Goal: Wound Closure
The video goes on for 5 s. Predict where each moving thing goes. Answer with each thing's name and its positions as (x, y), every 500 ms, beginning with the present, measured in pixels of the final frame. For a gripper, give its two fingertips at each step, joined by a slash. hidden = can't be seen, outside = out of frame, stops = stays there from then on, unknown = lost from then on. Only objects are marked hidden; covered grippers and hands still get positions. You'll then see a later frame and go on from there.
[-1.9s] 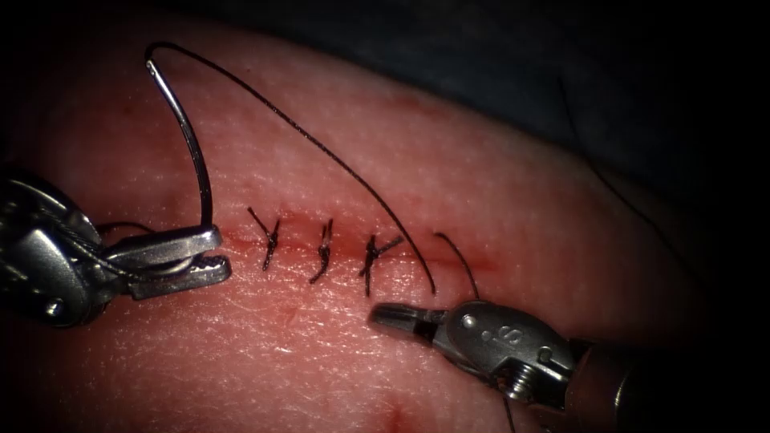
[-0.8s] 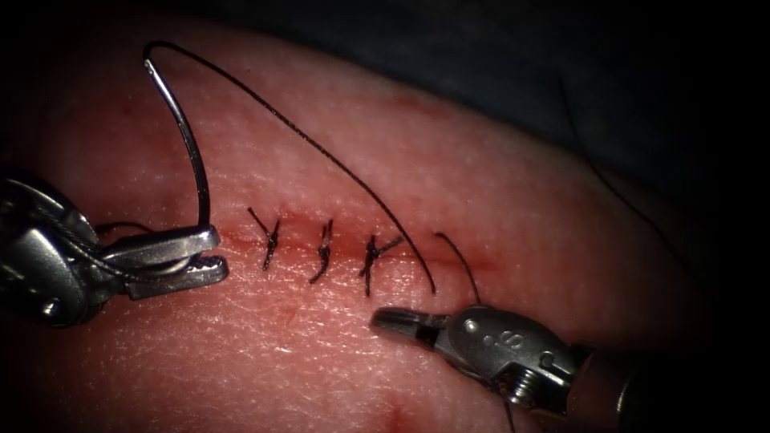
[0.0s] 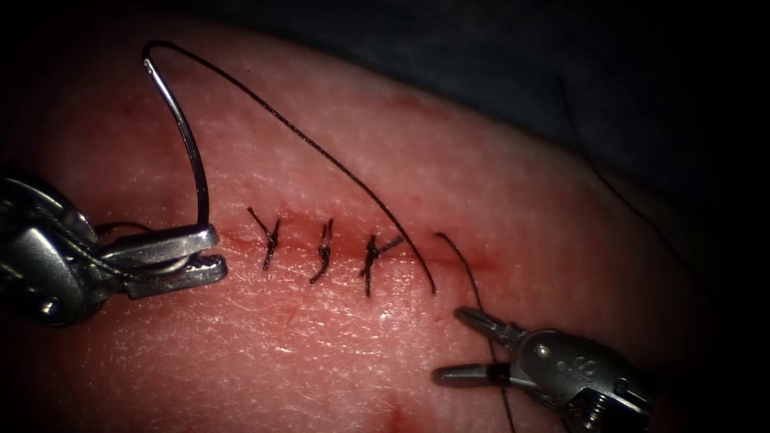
curved metal needle: (185, 142) (185, 142) (184, 142) (174, 150) (164, 158) (154, 164) (140, 159) (127, 152) (94, 134) (47, 119) (54, 122)
black suture thread: (391, 219) (391, 219) (385, 238) (379, 260) (372, 283) (362, 305) (340, 322) (330, 318) (321, 311) (307, 313) (307, 312)
left gripper: (214, 236)/(224, 267) (214, 236)/(224, 267) (213, 236)/(223, 267) (198, 248)/(207, 280) (183, 261)/(192, 294) (167, 269)/(175, 303) (150, 263)/(158, 297) (135, 255)/(142, 288) (98, 231)/(105, 263) (40, 202)/(47, 233) (49, 205)/(56, 237)
right gripper: (456, 313)/(434, 375) (438, 277)/(414, 338) (405, 281)/(395, 306) (367, 333)/(359, 351) (328, 385)/(322, 397) (297, 427)/(294, 431) outside outside (309, 417)/(303, 431) (404, 381)/(389, 423) (408, 346)/(399, 373)

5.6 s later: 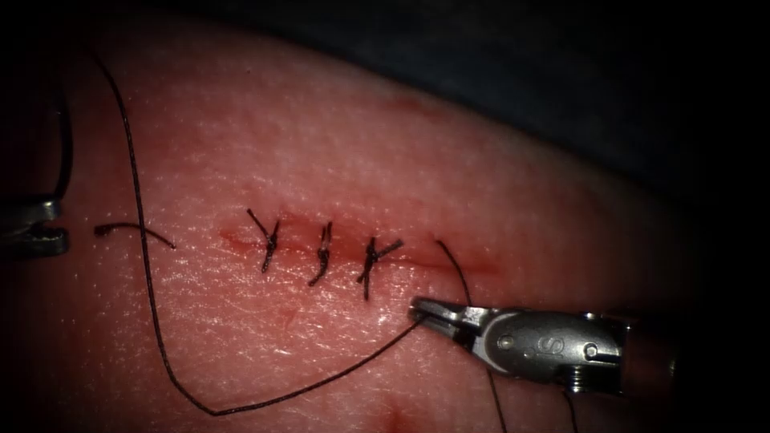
black suture thread: (307, 310) (309, 322) (321, 335) (343, 327) (392, 287) (397, 279) (397, 279) (399, 272) (399, 260) (399, 253) (397, 253)
left gripper: (59, 209)/(66, 242) (59, 209)/(66, 242) (59, 209)/(66, 242) (61, 209)/(69, 241) (62, 209)/(69, 242) (63, 209)/(70, 242) (65, 210)/(71, 243) (66, 210)/(72, 243) (71, 213)/(78, 245) stops
right gripper: (414, 303)/(410, 314) (419, 336)/(414, 346) outside outside outside outside outside (437, 398)/(423, 431) (447, 318)/(433, 376) (438, 273)/(422, 343) (423, 303)/(421, 314)

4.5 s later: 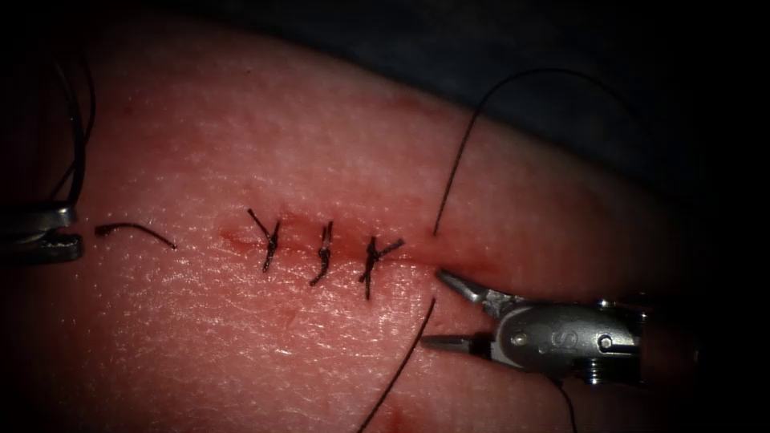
black suture thread: (399, 253) (397, 253) (397, 274) (390, 292) (384, 309) (373, 289) (361, 259) (347, 250) (334, 242) (329, 241) (326, 241)
right gripper: (438, 273)/(422, 343) (423, 303)/(421, 314) (413, 360)/(410, 370) outside outside outside outside outside outside outside outside

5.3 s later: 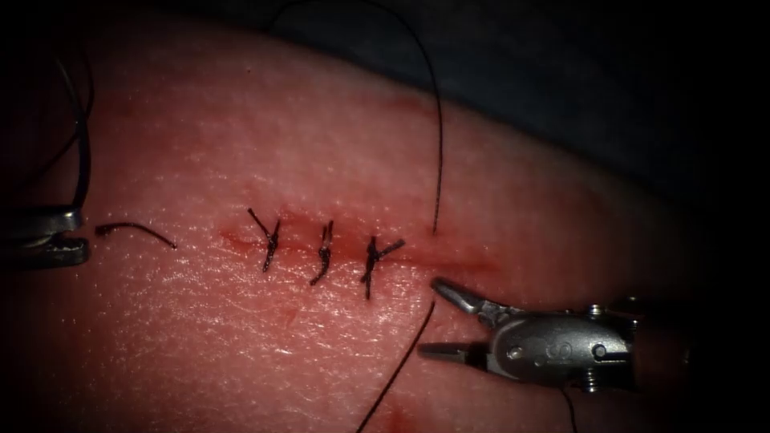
black suture thread: (325, 241) (325, 250) (325, 259) (326, 267) (328, 274) (330, 281) (335, 283) (361, 287) (367, 289) (357, 289) (355, 289)
left gripper: (81, 219)/(88, 250) (80, 219)/(87, 250) (80, 219)/(87, 250) (80, 219)/(87, 251) (82, 221)/(89, 251) (84, 222)/(91, 252) (83, 222)/(91, 253) (83, 221)/(90, 253) (84, 221)/(92, 254) (86, 222)/(95, 255) (93, 226)/(102, 258)
right gripper: (433, 283)/(419, 350) (429, 337)/(418, 382) (424, 392)/(418, 414) (421, 425)/(417, 431) outside outside outside outside outside outside (647, 358)/(628, 431)

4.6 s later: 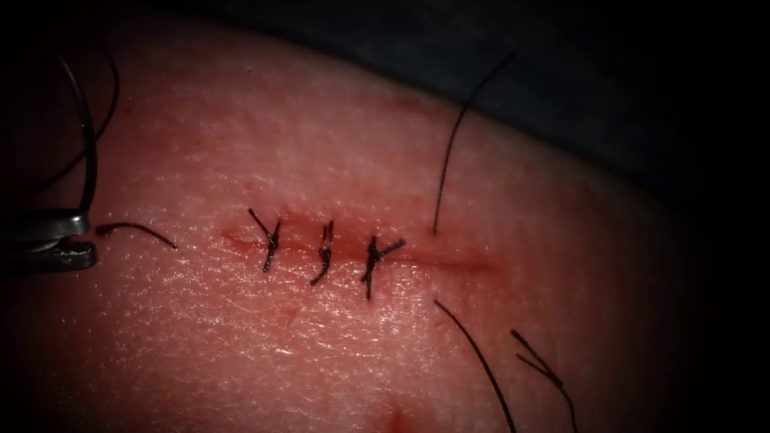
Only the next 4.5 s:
curved metal needle: (85, 140) (93, 143) (93, 143) (93, 143) (93, 143) (94, 143) (95, 143) (100, 144) (109, 146) (114, 147)
black suture thread: (355, 289) (355, 289) (355, 289) (355, 289) (355, 289) (355, 289) (349, 295) (338, 304) (326, 313) (319, 319)
left gripper: (87, 223)/(95, 255) (95, 227)/(103, 259) (95, 227)/(103, 259) (95, 228)/(104, 260) (96, 228)/(104, 260) (96, 228)/(104, 261) (99, 230)/(107, 262) (105, 233)/(114, 266) (116, 238)/(124, 271) (123, 242)/(130, 274)
right gripper: outside (647, 358)/(628, 431) (537, 312)/(516, 386) (481, 296)/(463, 357) (461, 300)/(448, 340) (440, 304)/(433, 323) (429, 334)/(425, 345) (426, 362)/(422, 373) outside outside

